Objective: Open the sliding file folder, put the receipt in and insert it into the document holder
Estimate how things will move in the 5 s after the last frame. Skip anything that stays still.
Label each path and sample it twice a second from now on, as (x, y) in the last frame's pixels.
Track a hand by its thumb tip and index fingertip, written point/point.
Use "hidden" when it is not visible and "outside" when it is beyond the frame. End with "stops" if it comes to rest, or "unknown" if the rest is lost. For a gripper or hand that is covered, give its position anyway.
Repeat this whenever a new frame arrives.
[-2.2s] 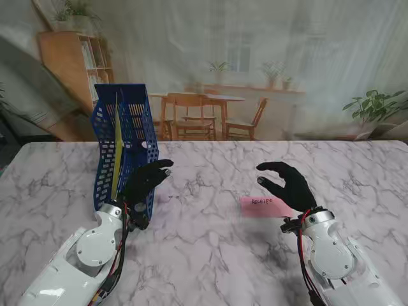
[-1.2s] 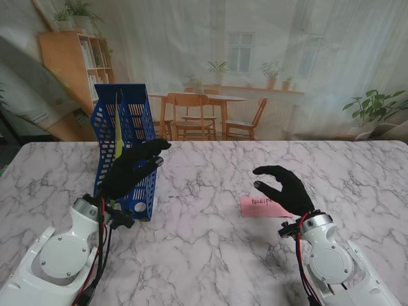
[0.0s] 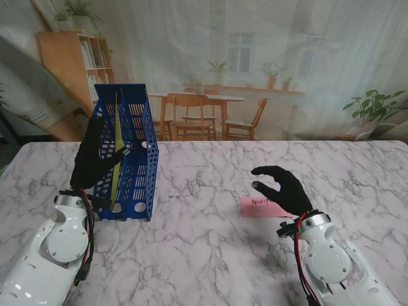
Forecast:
yellow sliding file folder: (118, 152) (116, 152) (112, 152) (109, 151) (108, 150) (105, 147) (104, 127) (126, 97) (174, 94) (216, 130) (231, 148)
left hand: (127, 151)/(101, 119) (127, 154)/(105, 127) (114, 161)/(94, 136) (107, 167)/(90, 146) (107, 167)/(95, 154) (103, 159)/(93, 152) (95, 137)/(84, 131) (105, 107)/(94, 98) (144, 94)/(136, 84) (192, 120)/(192, 112) (208, 134)/(210, 127)
right hand: (254, 184)/(252, 172) (253, 185)/(251, 173) (253, 185)/(251, 173) (252, 185)/(250, 173) (252, 185)/(250, 173) (251, 185)/(249, 174) (250, 185)/(248, 174) (251, 185)/(249, 173) (254, 183)/(254, 169) (260, 185)/(265, 158) (260, 187)/(266, 159)

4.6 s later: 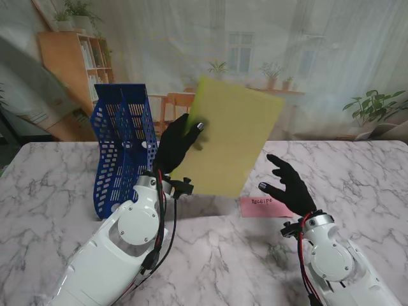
yellow sliding file folder: (224, 137) (233, 152) (239, 163) (242, 174) (243, 182) (246, 183) (253, 177) (260, 174) (261, 175) (262, 174) (267, 174)
left hand: (201, 126)/(203, 117) (210, 137)/(212, 131) (214, 143)/(217, 139) (216, 151)/(219, 146) (217, 158)/(219, 153) (218, 163)/(218, 157) (221, 163)/(218, 157) (219, 164)/(217, 157) (219, 164)/(217, 157) (223, 172)/(221, 165) (228, 183)/(226, 176)
right hand: (261, 185)/(268, 156) (260, 187)/(265, 159) (258, 188)/(260, 172) (258, 186)/(259, 178) (258, 185)/(259, 178) (260, 183)/(261, 181) (269, 174)/(268, 187) (275, 172)/(273, 187) (276, 171)/(275, 187) (281, 169)/(278, 185) (286, 167)/(283, 184)

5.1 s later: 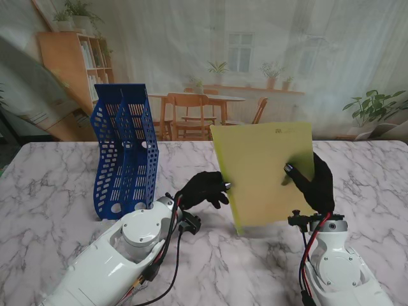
yellow sliding file folder: (268, 174) (268, 174) (268, 167) (266, 157) (268, 151) (271, 150) (273, 148) (271, 147) (269, 145) (269, 141) (270, 134)
pink paper receipt: hidden hidden (266, 207) (266, 207) (266, 207) (266, 207) (266, 207) (264, 208) (263, 209) (260, 210) (257, 212)
left hand: (229, 185)/(227, 178) (231, 189)/(228, 181) (235, 188)/(231, 180) (239, 195)/(235, 186) (241, 198)/(238, 190) (242, 200)/(238, 191) (242, 199)/(238, 190) (241, 185)/(235, 176) (240, 172)/(232, 163) (236, 163)/(229, 154) (231, 156)/(225, 148)
right hand: (287, 167)/(284, 184) (287, 166)/(283, 182) (288, 157)/(283, 173) (290, 146)/(284, 162) (294, 141)/(287, 158) (297, 140)/(290, 157) (299, 140)/(291, 157) (296, 141)/(288, 158) (292, 141)/(285, 160) (290, 150)/(283, 155) (287, 165)/(281, 146)

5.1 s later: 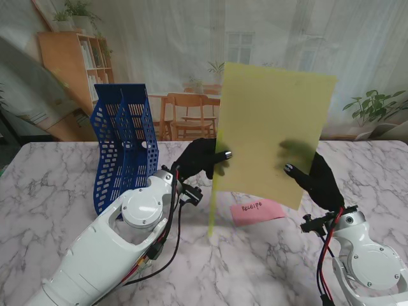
yellow sliding file folder: (270, 133) (272, 135) (272, 139) (272, 142) (274, 149) (279, 156) (283, 161) (283, 163) (281, 164) (277, 168) (267, 179)
left hand: (230, 154)/(224, 147) (229, 155)/(226, 147) (228, 157)/(225, 149) (229, 159)/(225, 150) (233, 162)/(228, 153) (236, 166)/(231, 157) (239, 171)/(234, 162) (241, 175)/(237, 166) (242, 177)/(237, 167) (241, 180)/(235, 171) (233, 190)/(227, 183)
right hand: (286, 167)/(280, 145) (302, 180)/(291, 161) (307, 189)/(293, 170) (300, 194)/(289, 170) (297, 196)/(288, 169) (295, 197)/(286, 165) (300, 179)/(293, 161) (303, 164)/(297, 155) (297, 163)/(293, 155) (292, 161)/(291, 156) (286, 167)/(288, 163)

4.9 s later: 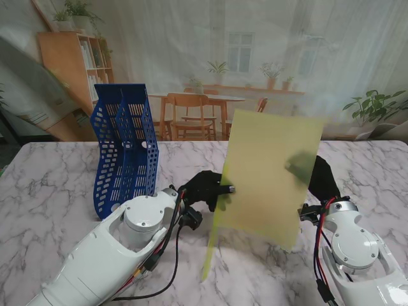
yellow sliding file folder: (268, 177) (262, 186) (261, 196) (251, 205) (245, 212) (242, 215) (240, 217) stops
left hand: (233, 189)/(228, 182) (227, 194)/(222, 189) (215, 193)/(213, 195) (208, 194)/(207, 189) (229, 187)/(233, 179) (263, 183)/(267, 173) (276, 187)/(280, 178) (263, 193)/(270, 175) (252, 197)/(260, 176) (247, 201)/(252, 190) (247, 211)/(260, 194)
right hand: (287, 166)/(288, 162) (283, 173)/(285, 168) (282, 179)/(285, 175) (270, 186)/(277, 182) (265, 192)/(272, 186) (262, 194)/(271, 188) (261, 196)/(271, 190) (261, 196)/(270, 190) (261, 197)/(270, 191) (260, 198)/(269, 191) (258, 199)/(267, 192)

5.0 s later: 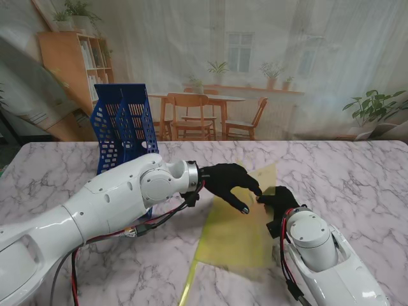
yellow sliding file folder: (238, 219) (238, 220) (238, 221) (237, 221) (237, 222) (235, 222) (234, 225) (226, 229) (224, 232) stops
left hand: (247, 211)/(260, 194) (239, 204)/(255, 200) (237, 203)/(251, 202) (233, 206)/(243, 206) (234, 206)/(246, 209) (236, 203)/(244, 206) (234, 201)/(241, 202) (222, 200)/(229, 200) stops
right hand: (258, 199)/(267, 192) (258, 199)/(267, 192) (257, 200)/(266, 193) (256, 200)/(266, 193) (256, 200)/(266, 193) (257, 200)/(265, 193) (255, 200)/(263, 194) (252, 199)/(255, 193) (266, 198)/(262, 186) (269, 204)/(275, 185) (272, 208)/(286, 184)

